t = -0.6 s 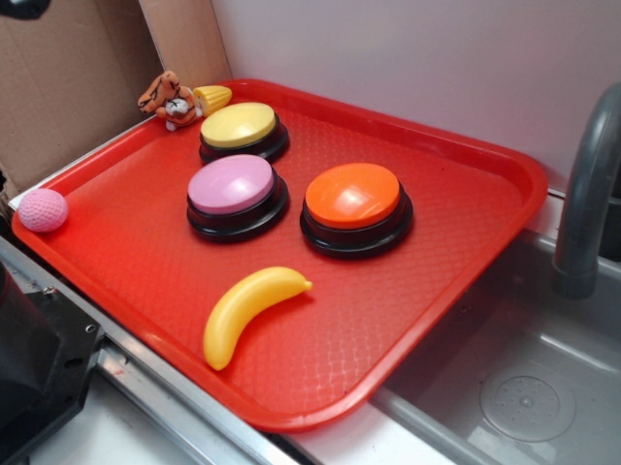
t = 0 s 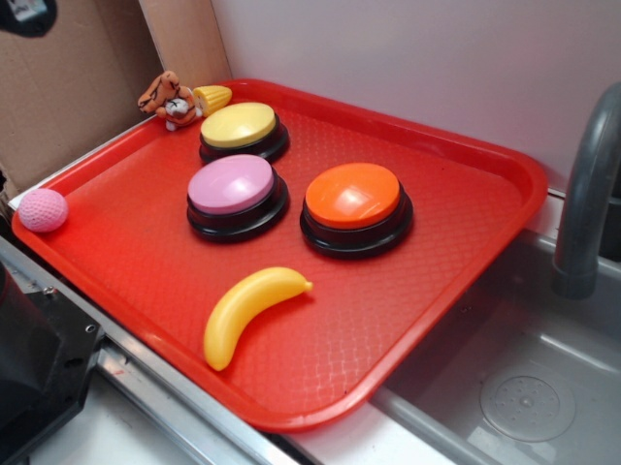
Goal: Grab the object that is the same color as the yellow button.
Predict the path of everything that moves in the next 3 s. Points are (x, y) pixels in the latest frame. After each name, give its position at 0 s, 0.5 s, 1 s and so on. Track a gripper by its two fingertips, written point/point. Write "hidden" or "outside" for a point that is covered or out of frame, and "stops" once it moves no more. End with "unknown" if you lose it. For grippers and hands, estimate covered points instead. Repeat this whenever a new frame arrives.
yellow toy banana: (246, 304) (246, 304) (246, 304) (246, 304) (246, 304) (246, 308) (237, 285)
robot's right gripper: outside/(41, 29) (101, 67)/(149, 81) (184, 163)/(237, 177) (214, 235)/(271, 259) (231, 289)/(288, 313) (240, 319)/(285, 342) (233, 295)/(271, 313)

